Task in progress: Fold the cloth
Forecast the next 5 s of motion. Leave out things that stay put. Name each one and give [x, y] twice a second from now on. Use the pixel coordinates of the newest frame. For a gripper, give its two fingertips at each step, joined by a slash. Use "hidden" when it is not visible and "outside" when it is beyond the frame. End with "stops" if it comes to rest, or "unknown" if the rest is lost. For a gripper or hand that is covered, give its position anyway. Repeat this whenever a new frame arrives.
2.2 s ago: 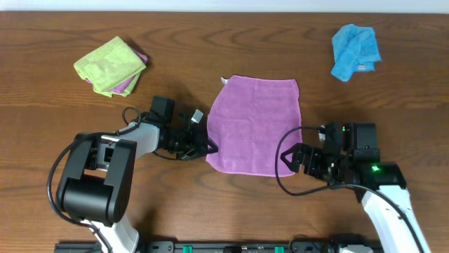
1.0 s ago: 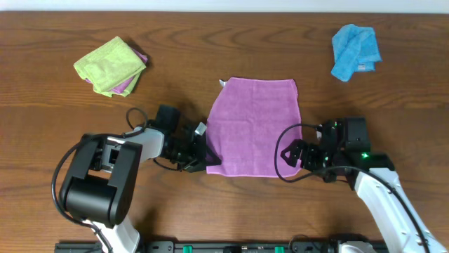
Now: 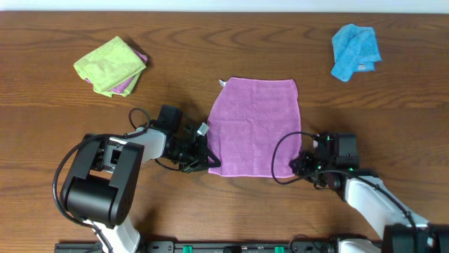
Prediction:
purple cloth: [255, 129] [247, 87] [240, 46] [237, 65] [239, 85] [241, 103] [242, 120] [240, 112] [242, 105] [243, 99] [243, 97]
robot's left gripper: [221, 165]/[221, 165] [212, 105]/[213, 104] [201, 16]/[201, 16] [192, 70]/[192, 70] [190, 90]/[190, 90] [193, 127]/[193, 127] [196, 155]/[196, 154] [192, 135]/[193, 135] [196, 96]/[196, 96] [194, 86]/[195, 85] [197, 85]/[197, 85]
robot's right gripper: [290, 164]/[290, 164] [295, 91]/[295, 91] [292, 29]/[292, 29] [290, 61]/[290, 61] [290, 80]/[290, 80] [292, 115]/[292, 115] [289, 155]/[289, 155] [285, 117]/[285, 117] [284, 98]/[284, 98] [282, 82]/[282, 82] [285, 83]/[285, 83]

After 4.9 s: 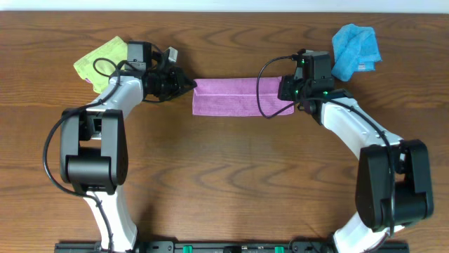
robot's left gripper: [196, 85]/[196, 84] [197, 88]/[197, 87] [192, 89]/[196, 87] [185, 88]/[198, 82] [206, 74]/[207, 74] [210, 88]/[211, 88] [208, 89]/[208, 89] stops
robot's right gripper: [285, 82]/[285, 82] [283, 89]/[283, 89] [274, 89]/[293, 90] [273, 78]/[302, 80] [288, 88]/[318, 99] [285, 89]/[309, 104] [279, 93]/[300, 108] [277, 89]/[293, 102] [277, 93]/[277, 94] [278, 89]/[278, 89] [260, 82]/[260, 82]

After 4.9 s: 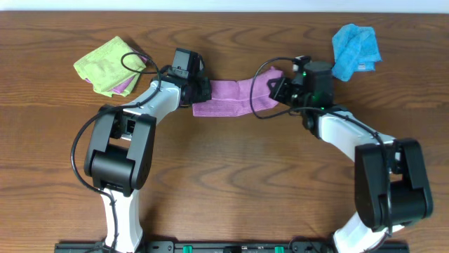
purple cloth: [239, 95] [224, 93] [218, 93] [211, 93] [205, 96] [202, 98] stops
robot's left gripper: [206, 92]/[207, 92] [206, 92]/[207, 92] [198, 86]/[199, 86] [172, 64]/[172, 64] [166, 62]/[167, 61] [166, 63]/[167, 62] [158, 62]/[159, 62] [139, 63]/[153, 58] [133, 84]/[160, 71] [153, 112]/[174, 98] [167, 136]/[181, 118]
robot's right gripper: [267, 82]/[267, 82] [237, 72]/[237, 72] [222, 77]/[222, 77] [210, 75]/[210, 75] [200, 87]/[200, 87] [192, 91]/[195, 91] [177, 103]/[186, 101] [175, 101]/[191, 98] [222, 78]/[249, 76] [286, 131]/[317, 127] [292, 158]/[322, 158]

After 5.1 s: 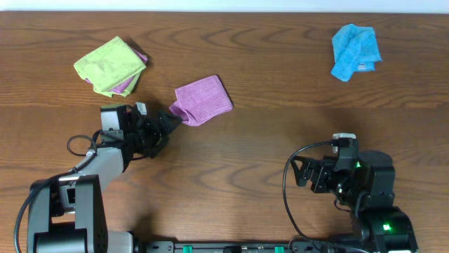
purple cloth: [202, 100] [205, 97] [208, 93] [210, 89] [217, 80] [223, 71] [204, 52] [180, 30] [154, 19] [126, 21] [113, 25]
robot's left gripper: [168, 138]/[181, 120] [180, 134]/[193, 116] [189, 123]/[201, 105] [199, 112]/[208, 100] [213, 103]/[213, 103] [216, 87]/[216, 87] [214, 65]/[214, 64] [186, 33]/[186, 33] [136, 4]/[136, 3] [107, 9]/[107, 9] [103, 11]/[104, 11]

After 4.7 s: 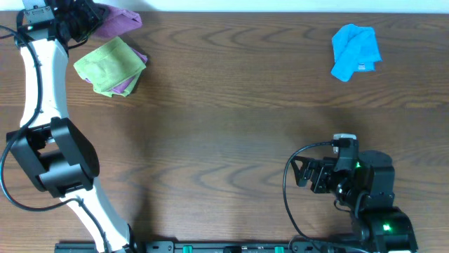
purple cloth: [114, 22] [112, 27] [114, 40] [113, 50] [111, 56] stops
robot's left gripper: [105, 10]/[105, 10] [105, 19]/[106, 19] [108, 42]/[109, 41] [106, 68]/[107, 68] [92, 77]/[109, 70] [83, 81]/[113, 70] [88, 34]/[88, 33] [114, 59]/[114, 59] [112, 48]/[113, 48] [86, 40]/[115, 27] [89, 52]/[117, 36]

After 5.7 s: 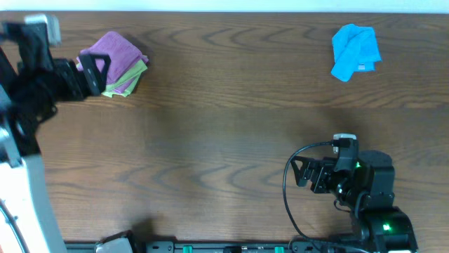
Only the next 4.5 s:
robot's left gripper: [71, 64]/[111, 64] [98, 111]/[138, 117] [118, 148]/[154, 154] [115, 167]/[151, 167] [105, 181]/[141, 175] [112, 182]/[146, 178] stops
robot's right gripper: [292, 158]/[322, 159] [292, 158]/[322, 160] [292, 158]/[322, 160] [292, 158]/[322, 160] [292, 158]/[322, 160] [292, 158]/[322, 160] [292, 158]/[322, 160] [292, 158]/[322, 160] [298, 163]/[331, 161] [304, 175]/[339, 170]

